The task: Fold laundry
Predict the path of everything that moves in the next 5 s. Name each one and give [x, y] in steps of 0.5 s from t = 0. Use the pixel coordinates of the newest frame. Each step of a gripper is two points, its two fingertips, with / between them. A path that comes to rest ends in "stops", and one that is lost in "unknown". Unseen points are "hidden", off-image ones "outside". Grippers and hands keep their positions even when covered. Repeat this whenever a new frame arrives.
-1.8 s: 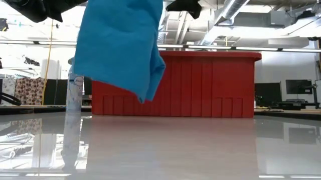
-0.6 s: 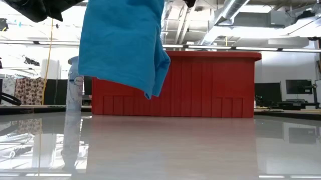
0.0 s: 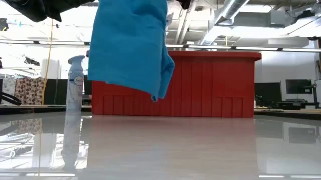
blue pants: [131, 35] [144, 48] [154, 60] [155, 69] [146, 80] [142, 85] [141, 85] [144, 87] [150, 91] [156, 94] [167, 98]
robot's left gripper: outside outside [137, 10]/[137, 9] [134, 25]/[134, 24] [130, 34]/[129, 34] [137, 33]/[137, 33] [124, 54]/[123, 54] [107, 68]/[105, 67] [131, 59]/[130, 58] [142, 65]/[141, 64] [157, 77]/[157, 77]
robot's right gripper: outside outside [158, 11]/[159, 13] [152, 30]/[152, 31] [149, 38]/[150, 39] [150, 32]/[151, 32] [145, 51]/[146, 52] [145, 58]/[147, 59] [155, 63]/[157, 65] [173, 79]/[176, 80] [190, 86]/[193, 87]

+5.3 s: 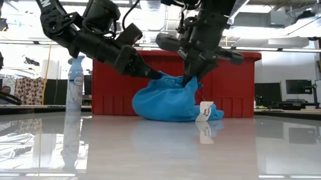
blue pants: [173, 100] [179, 103] [184, 106] [190, 108] [194, 109] stops
robot's left gripper: [160, 77]/[160, 77] [170, 88]/[170, 88] [174, 92]/[174, 93] [169, 92]/[170, 94] [167, 85]/[170, 86] [164, 81]/[166, 80] [163, 47]/[163, 42] [156, 15]/[154, 7] [154, 18]/[153, 10] [154, 24]/[153, 17] [153, 25]/[153, 18]
robot's right gripper: [190, 89]/[193, 89] [200, 92]/[203, 92] [204, 103]/[209, 103] [207, 107]/[212, 106] [203, 104]/[218, 101] [199, 94]/[211, 90] [187, 72]/[197, 72] [200, 94]/[204, 94] [199, 104]/[201, 104] [196, 97]/[197, 98] [198, 99]/[198, 99]

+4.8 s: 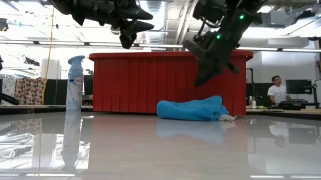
robot's left gripper: [153, 25]/[153, 17] [153, 27]/[153, 20] [151, 35]/[151, 28] [151, 37]/[152, 31] stops
robot's right gripper: [194, 86]/[194, 86] [202, 114]/[203, 114] [194, 96]/[195, 96] [202, 92]/[206, 92] [210, 94]/[224, 95] [209, 98]/[223, 99] [207, 103]/[219, 103] [208, 103]/[209, 103] [200, 93]/[201, 93] [198, 93]/[201, 94] [197, 94]/[205, 94]

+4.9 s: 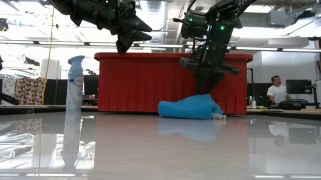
blue pants: [191, 108] [191, 108] [191, 109] [191, 111] [244, 111] [238, 111] [235, 111] stops
robot's left gripper: [151, 37]/[151, 30] [150, 38]/[150, 32] [150, 40]/[151, 33] [147, 47]/[147, 41] [143, 55]/[144, 50] [139, 61]/[140, 57] [139, 61]/[140, 57] [139, 61]/[140, 58] [136, 65]/[138, 63] [128, 82]/[131, 82] [131, 88]/[134, 88]
robot's right gripper: [197, 94]/[205, 94] [191, 80]/[199, 82] [196, 103]/[197, 104] [199, 115]/[200, 115] [258, 110]/[258, 110] [256, 111]/[257, 110] [241, 112]/[245, 110] [228, 83]/[235, 83] [209, 85]/[214, 85] [198, 82]/[202, 82] [200, 82]/[204, 82]

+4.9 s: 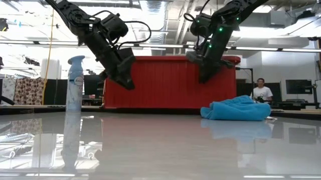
blue pants: [236, 109] [236, 109] [236, 109] [236, 109] [236, 109] [238, 110] [239, 111] [258, 111] stops
robot's left gripper: [131, 89]/[134, 88] [132, 88]/[135, 87] [141, 73]/[142, 69] outside outside outside outside outside outside outside outside
robot's right gripper: [200, 82]/[203, 82] [198, 80]/[201, 81] [213, 70]/[215, 71] [202, 43]/[202, 43] [222, 72]/[222, 72] [238, 98]/[239, 98] [248, 117]/[248, 118] [264, 111]/[264, 111] [251, 90]/[252, 90] [247, 104]/[247, 104] [250, 121]/[251, 121]

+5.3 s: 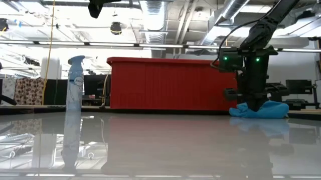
red plastic bin: [174, 84] [174, 84] [174, 84] [174, 84] [172, 84] [167, 85] [165, 85] [165, 85] [166, 86] stops
robot's left gripper: outside outside [120, 5]/[120, 5] [118, 14]/[118, 14] [123, 36]/[123, 36] [118, 44]/[118, 44] [122, 61]/[122, 61] [124, 67]/[124, 67] [121, 67]/[121, 67] [119, 60]/[119, 60] [119, 34]/[121, 33]
robot's right gripper: [253, 117]/[254, 117] [244, 100]/[245, 100] [220, 49]/[220, 49] [241, 46]/[241, 46] [238, 67]/[239, 67] [229, 69]/[230, 69] [220, 46]/[220, 46] [211, 66]/[212, 66] [208, 69]/[208, 69] [202, 63]/[203, 62] [188, 37]/[190, 37]

